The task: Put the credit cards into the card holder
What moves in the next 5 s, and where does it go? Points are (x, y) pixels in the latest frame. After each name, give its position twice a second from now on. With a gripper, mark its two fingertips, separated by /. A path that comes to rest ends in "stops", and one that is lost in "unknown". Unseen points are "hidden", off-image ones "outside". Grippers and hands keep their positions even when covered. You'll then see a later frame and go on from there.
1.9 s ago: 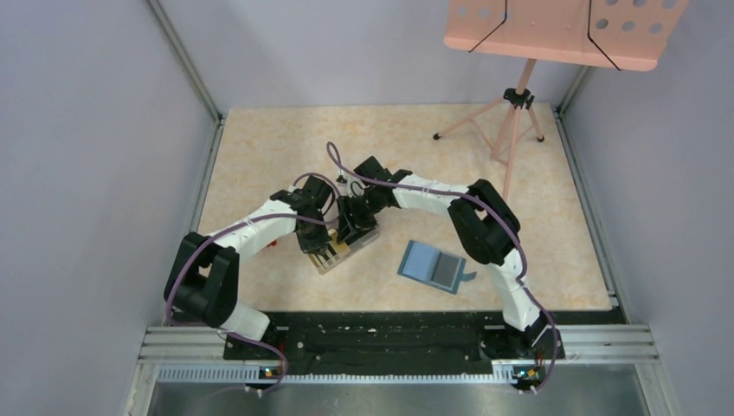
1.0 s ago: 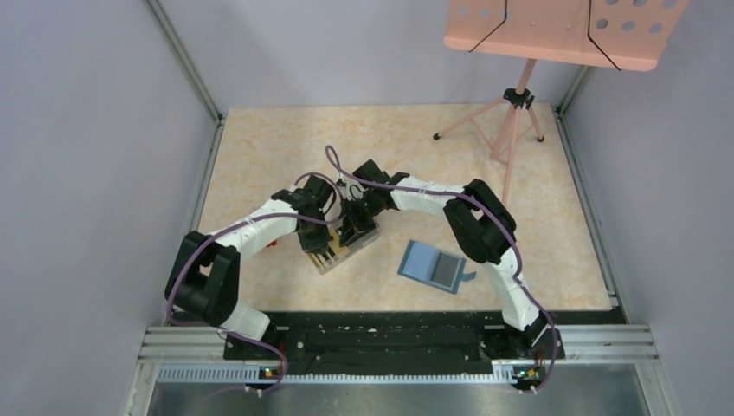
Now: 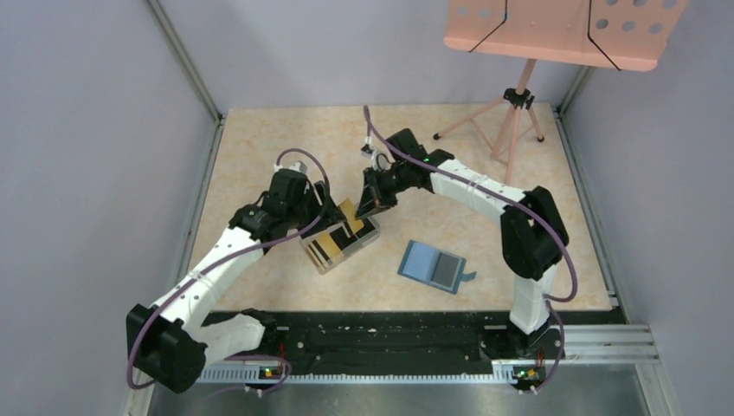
gold credit card with black stripe: (349, 216) (355, 211) (362, 206) (384, 223) (420, 250) (429, 262) (430, 263) (432, 264) (433, 264) (432, 266) (430, 269)
robot's left gripper: (326, 226)/(344, 217) (350, 217)/(361, 208) (356, 207)/(357, 206) (372, 218)/(372, 218) (422, 248)/(422, 248) (424, 260)/(424, 260) (426, 259)/(426, 259) (428, 259)/(428, 259) (428, 261)/(428, 261) (431, 264)/(431, 264) (425, 273)/(432, 273)
robot's right gripper: (356, 217)/(356, 217) (365, 206)/(365, 206) (369, 209)/(370, 209) (393, 217)/(400, 221) (444, 248)/(454, 255) (453, 265)/(465, 272) (456, 267)/(468, 274) (454, 269)/(466, 277) (451, 268)/(462, 276) stops

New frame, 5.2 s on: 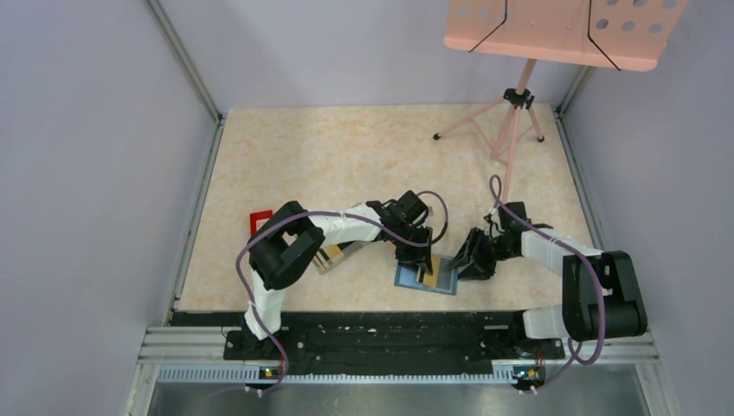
gold credit card with black stripe: (429, 270) (431, 270) (433, 271) (435, 271) (438, 271) (440, 271) (440, 271) (441, 271) (444, 270) (429, 266) (422, 263)
blue card holder wallet: (427, 272) (427, 272) (427, 272) (427, 272) (427, 271) (427, 271) (427, 271) (429, 271) (435, 270) (422, 266) (410, 262)
robot's left gripper: (423, 272)/(431, 272) (414, 271)/(425, 272) (428, 276)/(436, 276) (413, 272)/(425, 272) (393, 264)/(406, 262) (400, 262)/(413, 260) (395, 265)/(409, 265) (400, 265)/(412, 264) (413, 262)/(413, 262) (393, 255)/(393, 255) (407, 256)/(413, 256)
robot's right gripper: (448, 267)/(458, 276) (447, 267)/(456, 275) (446, 267)/(454, 275) (449, 264)/(459, 271) (444, 263)/(452, 266) (446, 272)/(449, 273) (449, 270)/(451, 271) (450, 270)/(452, 271) (451, 269)/(453, 270) (443, 253)/(446, 254) (440, 252)/(443, 253)

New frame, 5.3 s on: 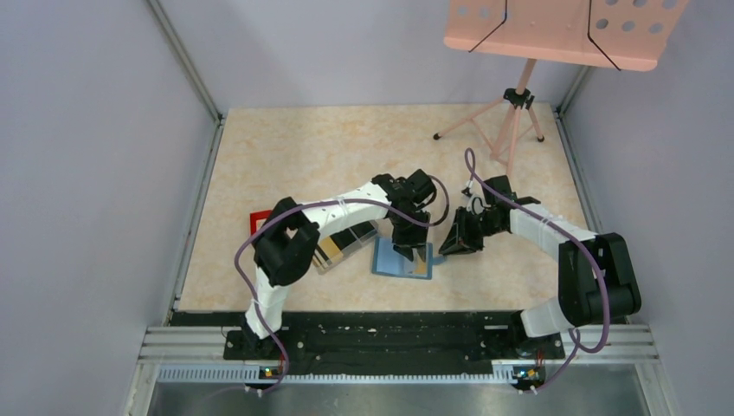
gold credit card with black stripe: (417, 261) (417, 259) (417, 259) (418, 259) (423, 259) (428, 261) (432, 263) hidden hidden hidden hidden
blue card holder wallet: (403, 259) (403, 259) (403, 259) (403, 259) (410, 259) (418, 260) (426, 261) stops
clear plastic card tray: (341, 240) (338, 239) (333, 232) stops
robot's left gripper: (412, 258)/(423, 258) (358, 261)/(373, 261) (350, 252)/(366, 251) (361, 252)/(377, 250) (380, 254)/(394, 250) (394, 257)/(405, 253) (420, 260)/(431, 257) (433, 266)/(439, 264) (435, 265)/(441, 263) (421, 257)/(425, 256) (421, 259)/(421, 259)
robot's right gripper: (440, 252)/(443, 253) (433, 258)/(436, 259) (429, 262)/(432, 263) (428, 265)/(432, 266) (428, 265)/(431, 266) (429, 266)/(432, 267) (431, 262)/(436, 263) (445, 242)/(449, 244) (435, 247)/(437, 248) (437, 247)/(440, 248) (459, 255)/(461, 256)

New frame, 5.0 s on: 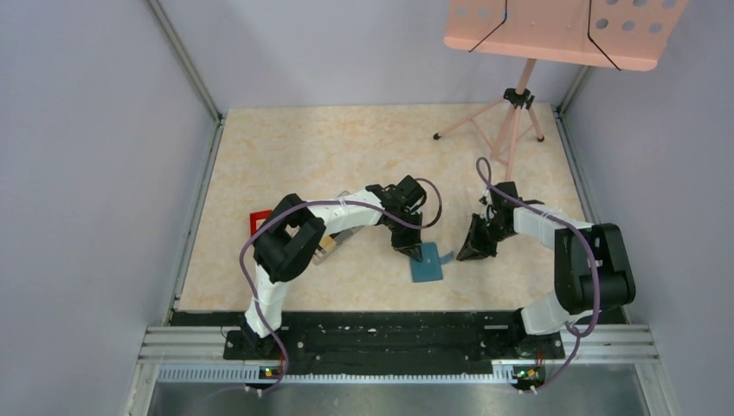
robot's left gripper: (421, 259)/(421, 259) (424, 259)/(426, 259) (424, 259)/(428, 258) (426, 251)/(433, 248) (425, 254)/(428, 253) (427, 252)/(430, 251) (429, 251)/(429, 251) (427, 252)/(430, 251) (428, 252)/(428, 252) (421, 255)/(421, 255) (421, 256)/(421, 256)
robot's right gripper: (459, 258)/(460, 258) (445, 263)/(445, 263) (439, 259)/(440, 259) (438, 258)/(438, 258) (436, 257)/(437, 257) (436, 257)/(436, 257) (435, 257)/(436, 258) (435, 256)/(436, 257) (435, 255)/(436, 256) (434, 255)/(434, 255) (428, 256)/(428, 257)

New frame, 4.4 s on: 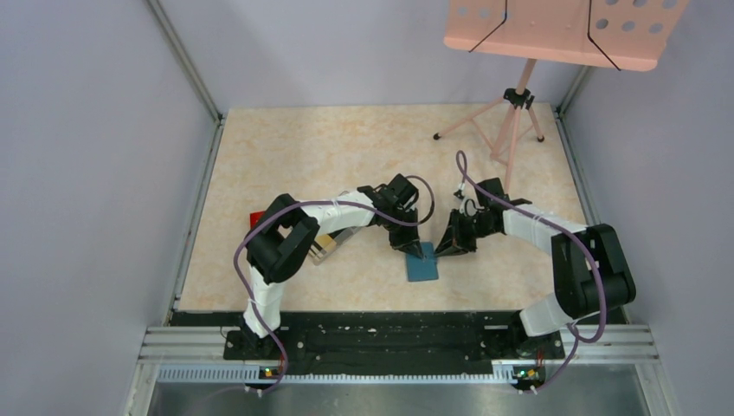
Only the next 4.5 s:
robot's left gripper: (422, 255)/(422, 255) (422, 256)/(422, 256) (419, 259)/(419, 259) (417, 261)/(417, 261) (416, 262)/(416, 262) (400, 243)/(417, 239) (336, 211)/(358, 196) (262, 210)/(295, 202) (252, 218)/(283, 211) (247, 202)/(277, 197)
robot's right gripper: (434, 254)/(435, 254) (428, 256)/(428, 257) (423, 261)/(424, 261) (422, 262)/(423, 263) (421, 263)/(422, 263) (419, 235)/(443, 238) (444, 216)/(470, 224) (476, 216)/(508, 222) (500, 210)/(534, 217) (494, 206)/(526, 211)

